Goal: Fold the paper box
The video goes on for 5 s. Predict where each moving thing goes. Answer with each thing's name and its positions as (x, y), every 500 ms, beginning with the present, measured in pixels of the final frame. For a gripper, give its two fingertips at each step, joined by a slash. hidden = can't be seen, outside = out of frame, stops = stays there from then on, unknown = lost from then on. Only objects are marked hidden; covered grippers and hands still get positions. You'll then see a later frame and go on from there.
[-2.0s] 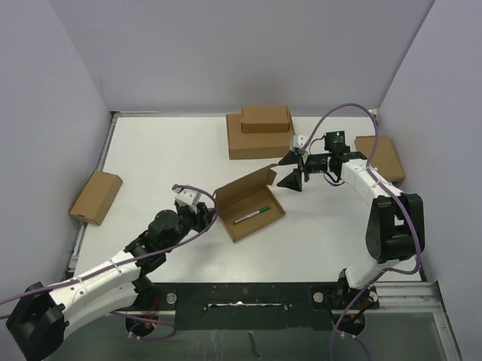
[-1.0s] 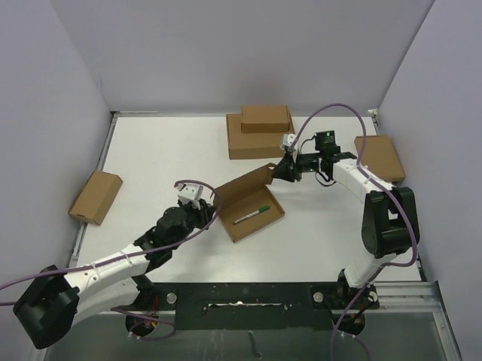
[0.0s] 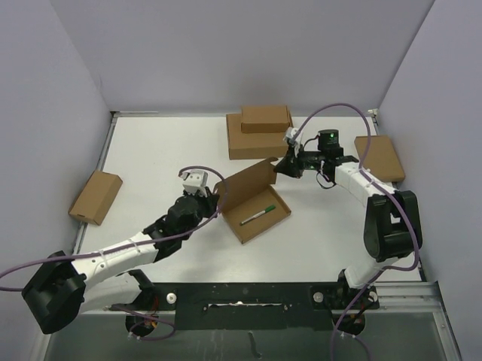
brown cardboard box with hinged lid: (252, 201) (249, 182) (250, 172) (247, 175) (245, 178) (244, 181) (245, 187) (246, 193) (246, 199) (244, 206) (243, 208)
white marker with green cap: (258, 215) (249, 199) (251, 191) (247, 192) (245, 190) hidden hidden hidden hidden hidden hidden
robot's left gripper: (217, 194)/(218, 194) (213, 160)/(215, 160) (215, 155)/(217, 155) (215, 160)/(216, 160) (215, 166)/(217, 166) (213, 174)/(215, 174) (217, 179)/(218, 179) (219, 188)/(223, 188) (215, 197)/(228, 200) (209, 209)/(229, 215) (201, 207)/(222, 215)
robot's right gripper: (274, 169)/(274, 168) (272, 157)/(273, 156) (271, 148)/(273, 147) (269, 155)/(270, 154) (269, 161)/(270, 160) (266, 169)/(268, 168) (270, 179)/(272, 178) (272, 183)/(273, 182) (267, 186)/(269, 185) stops

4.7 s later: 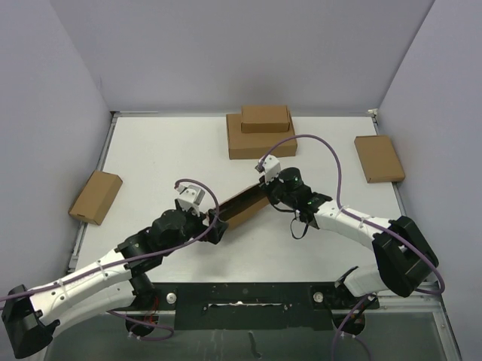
robot's left gripper: (206, 215)/(228, 223) (205, 189)/(223, 193) (219, 189)/(228, 189) (229, 201)/(237, 201) (232, 207)/(241, 207) (232, 212)/(240, 212) (234, 213)/(242, 213) (233, 211)/(243, 211) (203, 202)/(225, 201) (200, 211)/(219, 206) (206, 217)/(222, 210)
robot's right gripper: (264, 188)/(265, 187) (265, 187)/(266, 186) (266, 187)/(267, 186) (267, 193)/(269, 190) (279, 204)/(284, 193) (263, 193)/(263, 191) (260, 205)/(261, 205) (261, 202)/(262, 200) (265, 199)/(267, 196) (257, 208)/(258, 208) (260, 210)/(261, 209)

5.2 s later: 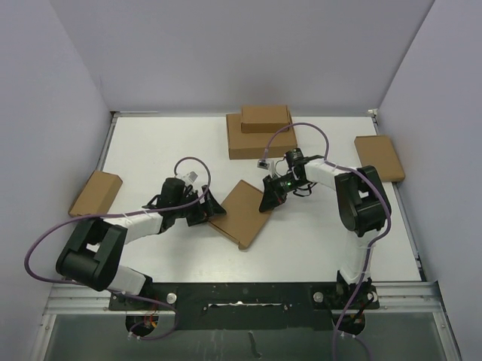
brown cardboard box with hinged lid: (242, 214) (244, 214) (246, 212) (246, 210) (246, 201) (258, 197) (268, 203) (270, 210) (269, 213) stops
robot's left gripper: (209, 219)/(225, 212) (216, 219)/(229, 212) (229, 216)/(235, 213) (229, 211)/(234, 210) (225, 192)/(232, 195) (242, 195)/(246, 203) (257, 205)/(258, 213) (259, 209)/(261, 221) (255, 217)/(260, 244) (242, 219)/(257, 234) (229, 225)/(246, 224)
robot's right gripper: (260, 210)/(261, 209) (263, 212)/(263, 211) (264, 213)/(264, 212) (272, 201)/(273, 199) (289, 184)/(290, 183) (295, 181)/(296, 180) (296, 182)/(297, 180) (290, 185)/(291, 183) (285, 190)/(286, 188) (284, 194)/(286, 192) (282, 201)/(283, 200)

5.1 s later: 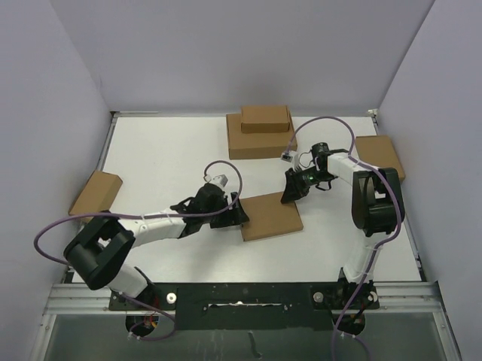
brown cardboard box with hinged lid: (270, 216) (270, 216) (273, 214) (275, 213) (273, 214) (270, 216) (270, 216) (267, 217) (255, 220) (246, 223) (246, 223)
robot's left gripper: (230, 222)/(248, 219) (232, 209)/(246, 208) (246, 195)/(258, 195) (238, 180)/(254, 183) (220, 222)/(235, 220) (227, 227)/(242, 222) (226, 225)/(241, 220) (228, 225)/(243, 220) (221, 223)/(236, 218) (205, 206)/(227, 206) (209, 206)/(228, 204)
robot's right gripper: (282, 201)/(283, 200) (287, 189)/(289, 186) (294, 191)/(295, 189) (300, 198)/(300, 197) (298, 207)/(299, 205) (283, 224)/(283, 222) (277, 216)/(277, 213) (294, 209)/(294, 208) (267, 232)/(267, 231) (277, 214)/(279, 200) (278, 200)/(283, 186)

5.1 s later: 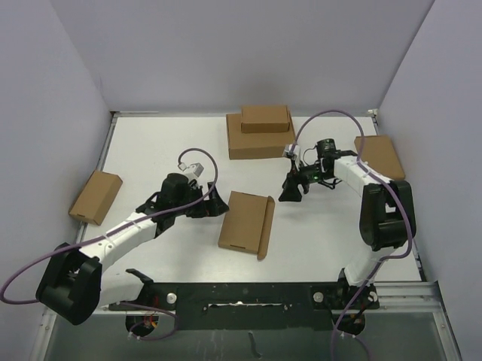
robot's left gripper: (208, 209)/(228, 208) (208, 213)/(226, 212) (211, 221)/(229, 218) (213, 222)/(231, 217) (214, 223)/(232, 217) (215, 223)/(233, 216) (217, 223)/(234, 215) (219, 224)/(236, 215) stops
robot's right gripper: (279, 199)/(282, 187) (279, 243)/(270, 220) (271, 228)/(269, 217) (266, 216)/(269, 213) (263, 216)/(266, 214) (265, 217)/(267, 217) stops

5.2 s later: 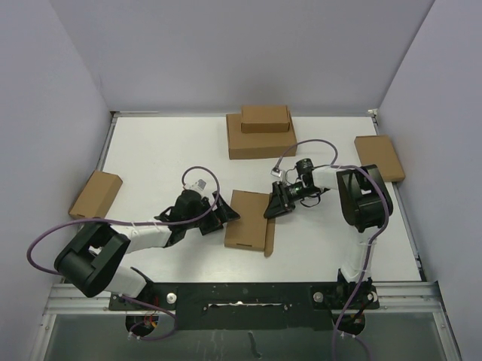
robot's left gripper: (222, 226)/(239, 216) (232, 227)/(247, 217) (236, 226)/(248, 217) (223, 225)/(239, 217) (214, 216)/(231, 214) (218, 222)/(234, 221) (212, 221)/(229, 221) (207, 214)/(224, 210) (210, 202)/(225, 194) (213, 209)/(227, 201) (211, 216)/(225, 208)
robot's right gripper: (265, 216)/(268, 217) (269, 214)/(271, 215) (272, 213)/(274, 214) (271, 211)/(274, 212) (286, 216)/(286, 213) (278, 232)/(278, 231) (263, 232)/(263, 231) (272, 253)/(263, 240) (273, 259)/(267, 249) (264, 264)/(258, 254) (261, 259)/(256, 250)

